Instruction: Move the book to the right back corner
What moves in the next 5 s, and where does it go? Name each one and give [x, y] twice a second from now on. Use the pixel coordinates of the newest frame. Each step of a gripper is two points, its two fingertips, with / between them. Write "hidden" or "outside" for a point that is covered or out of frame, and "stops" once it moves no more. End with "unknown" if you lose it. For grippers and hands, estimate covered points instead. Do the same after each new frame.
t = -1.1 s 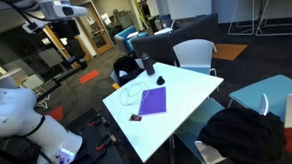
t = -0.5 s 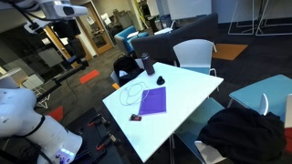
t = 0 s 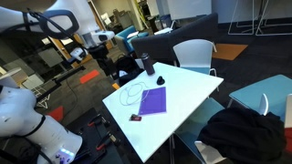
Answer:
gripper: [116, 79]/[109, 75] [130, 90]/[122, 86] [131, 93]/[125, 86] [141, 100]/[139, 92] [148, 107]/[147, 98] [151, 110]/[151, 101] [154, 109]/[154, 101] [163, 109]/[164, 100] [165, 105]/[164, 96] [150, 98]/[149, 90] [146, 99]/[145, 95]

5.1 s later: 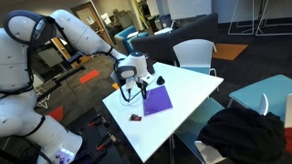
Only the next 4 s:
purple notebook: [156, 100] [157, 100] [158, 99] [164, 98] [171, 97] [178, 95] [184, 93] [187, 92] [187, 92]
gripper: [146, 99]/[145, 96] [149, 101]/[149, 101] [152, 100]/[152, 100] [158, 98]/[158, 98] [165, 98]/[165, 98] [171, 96]/[171, 96] [178, 93]/[178, 93] [179, 91]/[179, 91] [172, 88]/[172, 88]

